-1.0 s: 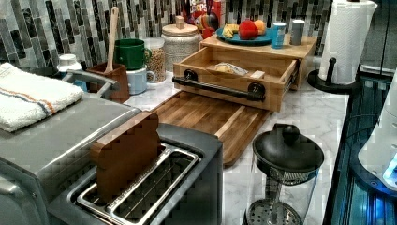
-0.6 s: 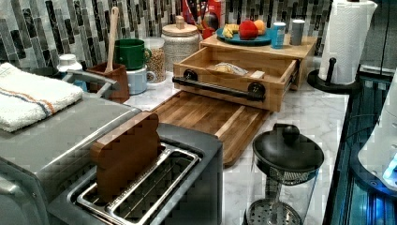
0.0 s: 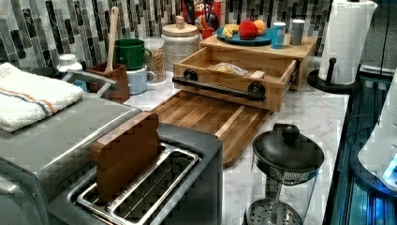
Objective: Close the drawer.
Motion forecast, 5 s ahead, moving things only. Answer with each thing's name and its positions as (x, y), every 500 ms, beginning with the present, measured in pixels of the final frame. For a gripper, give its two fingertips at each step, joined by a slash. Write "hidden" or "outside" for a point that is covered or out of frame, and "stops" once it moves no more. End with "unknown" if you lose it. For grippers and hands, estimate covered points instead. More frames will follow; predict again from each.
wooden drawer with black handle: (236, 76) (236, 76) (236, 76) (236, 76) (236, 76) (238, 75) (242, 71) (248, 66) (253, 61) (256, 58) (256, 58)
black robot gripper: (192, 21)/(207, 19) (178, 33)/(205, 31) (172, 63)/(199, 58) (184, 78)/(200, 72) (195, 92)/(201, 85) (211, 102)/(212, 94) (222, 95)/(223, 89) (227, 86)/(228, 80) (231, 76)/(232, 71) (233, 71)/(235, 66) (230, 72)/(232, 68)

